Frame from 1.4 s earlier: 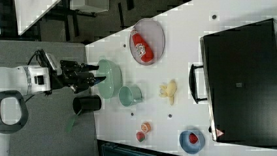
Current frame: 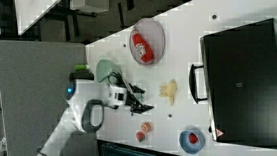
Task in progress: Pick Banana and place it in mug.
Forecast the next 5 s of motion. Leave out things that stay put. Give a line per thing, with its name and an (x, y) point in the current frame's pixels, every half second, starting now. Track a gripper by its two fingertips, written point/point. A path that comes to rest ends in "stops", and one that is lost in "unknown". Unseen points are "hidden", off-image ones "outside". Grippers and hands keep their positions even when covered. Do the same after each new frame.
yellow plush peeled banana: (169, 90) (169, 90) (169, 89) (160, 89) (146, 89) (131, 88) (107, 91) (108, 95) (110, 99) (117, 99) (126, 97)
black robot gripper: (145, 91)/(154, 107) (155, 90)/(164, 104) (165, 89)/(173, 100) (159, 89)/(168, 98) (144, 89)/(153, 98) (128, 90)/(137, 97) (106, 92)/(115, 98) (107, 96)/(115, 102) (108, 100)/(115, 106) (112, 97)/(118, 106) (118, 91)/(123, 105)

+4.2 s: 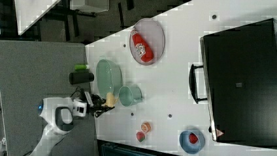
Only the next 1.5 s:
yellow plush peeled banana: (111, 100) (120, 98) (127, 97) (127, 95)
black robot gripper: (109, 101)/(115, 107) (114, 95)/(120, 106) (118, 91)/(123, 105) (114, 90)/(119, 105)

